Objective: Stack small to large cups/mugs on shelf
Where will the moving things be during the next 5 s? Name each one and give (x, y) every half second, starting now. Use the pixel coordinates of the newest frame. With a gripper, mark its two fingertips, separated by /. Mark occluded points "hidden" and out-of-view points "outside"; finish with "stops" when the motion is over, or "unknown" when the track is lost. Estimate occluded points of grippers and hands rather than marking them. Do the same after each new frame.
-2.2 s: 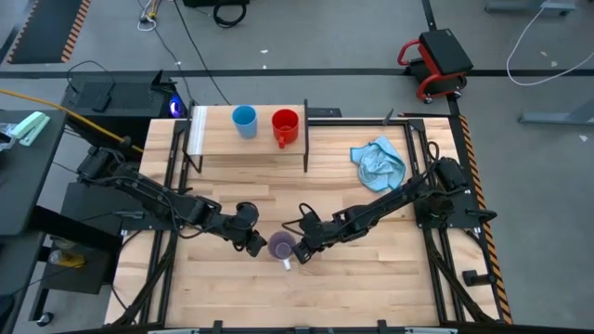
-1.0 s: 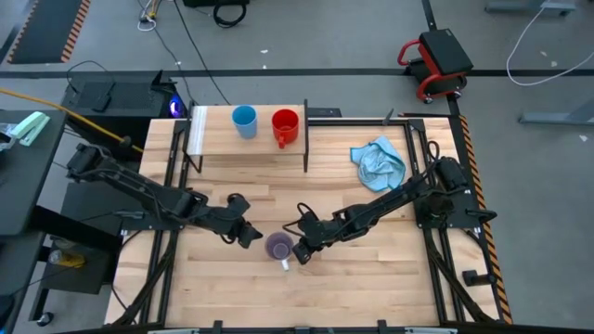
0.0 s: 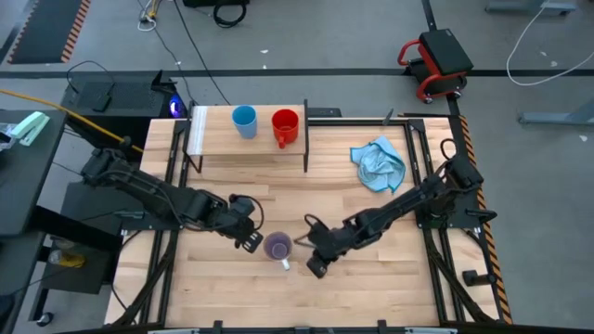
robot's left gripper: (252, 231)/(253, 233) (253, 231)/(255, 232) (255, 230)/(257, 231) (255, 229)/(257, 231) (256, 230)/(258, 231) (256, 230)/(258, 231) (256, 230)/(258, 231) (256, 230)/(258, 231) (258, 227)/(260, 229) (256, 230)/(261, 235) (261, 233)/(267, 238)
robot's right gripper: (309, 262)/(310, 261) (300, 265)/(300, 264) (291, 259)/(291, 258) (287, 253)/(287, 253) (290, 264)/(290, 264) (288, 259)/(288, 259) (278, 262)/(278, 262) (287, 264)/(288, 264) (300, 253)/(301, 252) stops

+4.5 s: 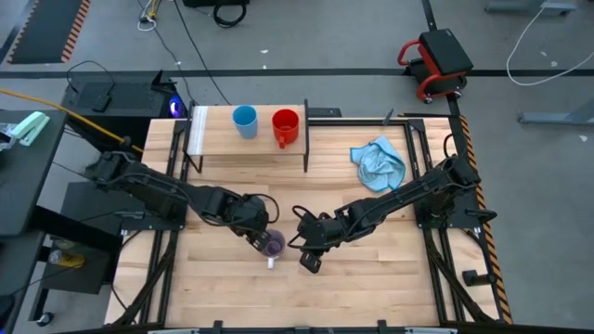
purple mug with white handle: (271, 245) (271, 245) (272, 245) (271, 246) (258, 225) (243, 192) (230, 156) (216, 128) (211, 122) stops
robot's left gripper: (256, 230)/(261, 235) (261, 233)/(267, 238) (263, 234)/(267, 238) (264, 236)/(265, 236) (255, 221)/(256, 222) (240, 172)/(240, 172) (218, 136)/(218, 136) (205, 118)/(205, 118) (200, 112)/(201, 113) stops
robot's right gripper: (302, 251)/(302, 250) (302, 250)/(302, 249) (302, 250)/(302, 249) (302, 250)/(302, 249) (305, 247)/(305, 247) (314, 235)/(315, 234) (318, 234)/(319, 233) stops

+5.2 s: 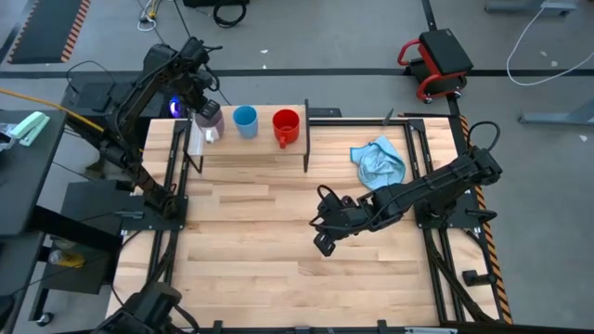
robot's left gripper: (201, 112)/(201, 112) (199, 111)/(203, 114) (196, 109)/(201, 112) (190, 107)/(195, 109) (189, 109)/(191, 109) (181, 137)/(181, 137) (192, 138)/(192, 138) (200, 137)/(200, 137) (203, 139)/(204, 139) (194, 144)/(195, 144) (181, 137)/(182, 137)
robot's right gripper: (317, 230)/(317, 229) (317, 230)/(317, 229) (317, 230)/(317, 229) (317, 230)/(317, 229) (317, 229)/(317, 228) (317, 229)/(317, 228) (316, 226)/(316, 225) (316, 226)/(316, 225) (316, 225)/(316, 224) (316, 225)/(316, 225) (329, 210)/(329, 209)

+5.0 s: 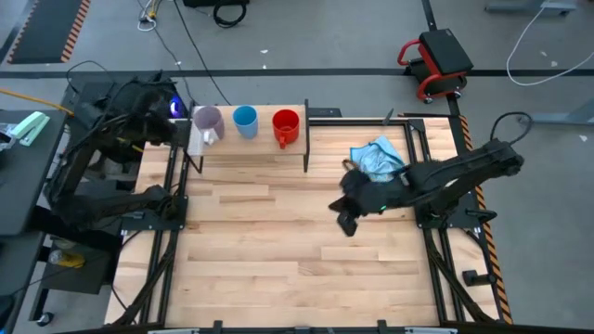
robot's left gripper: (181, 137)/(182, 137) (174, 134)/(175, 134) (163, 133)/(163, 134) (122, 147)/(122, 148) (135, 150)/(135, 151) (94, 158)/(94, 160) (73, 153)/(73, 155) (65, 143)/(64, 144) (88, 143)/(87, 145) (111, 150)/(110, 152) (155, 156)/(154, 158)
robot's right gripper: (329, 210)/(329, 209) (355, 188)/(355, 187) (368, 184)/(368, 183) (388, 164)/(388, 163) (414, 148)/(413, 148) (453, 131)/(452, 130) (474, 122)/(473, 122) (498, 112)/(498, 111) (489, 131)/(488, 130) (457, 146)/(456, 145) (444, 153)/(443, 152)

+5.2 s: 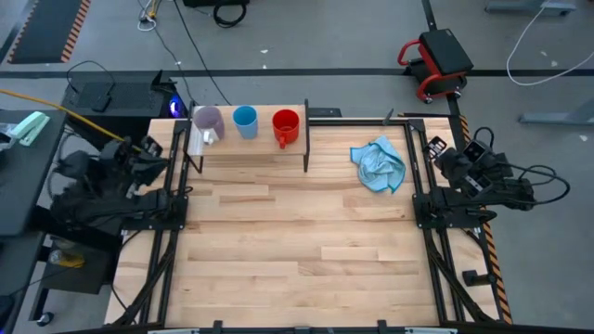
robot's left gripper: (168, 159)/(168, 161) (202, 169)/(201, 171) (216, 177)/(216, 177) (222, 180)/(222, 181) (223, 179)/(222, 180) (230, 185)/(230, 187) stops
robot's right gripper: (442, 155)/(441, 154) (425, 159)/(424, 159) (406, 170)/(405, 169) (385, 177)/(385, 177) (386, 177)/(385, 176) (373, 187)/(373, 186) (369, 193)/(369, 192) stops

